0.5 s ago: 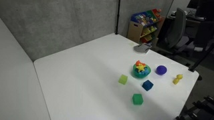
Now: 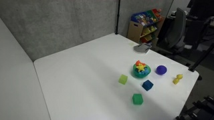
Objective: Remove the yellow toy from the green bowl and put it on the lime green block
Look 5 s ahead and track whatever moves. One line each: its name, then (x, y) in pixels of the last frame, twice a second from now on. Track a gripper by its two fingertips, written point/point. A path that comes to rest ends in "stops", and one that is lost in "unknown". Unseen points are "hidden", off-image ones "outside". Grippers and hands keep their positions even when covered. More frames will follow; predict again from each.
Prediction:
yellow star-shaped toy: (141, 68) (141, 68) (141, 68) (141, 68) (141, 68) (141, 68) (141, 68) (140, 67) (137, 63) (133, 64) (130, 70)
gripper: (195, 49)/(187, 55) (174, 43)/(161, 47) (165, 43)/(152, 45) (155, 48)/(144, 50) (149, 55)/(139, 57) (147, 60)/(137, 62) (146, 65)/(136, 67) (144, 66)/(137, 68) (139, 61)/(135, 61) (133, 61)/(130, 62) (130, 68)/(127, 69)

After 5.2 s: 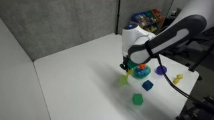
yellow star-shaped toy: (129, 72) (129, 74) (128, 75) (127, 76) (125, 76) stops
gripper: (129, 70)/(127, 71) (129, 71)/(127, 72) (128, 72)/(127, 73) (127, 72)/(126, 73) (126, 72)/(124, 73) (126, 73)/(124, 74) (126, 67)/(119, 71) (127, 58)/(117, 62) (137, 54)/(127, 57) (150, 52)/(141, 56) (167, 51)/(159, 56)

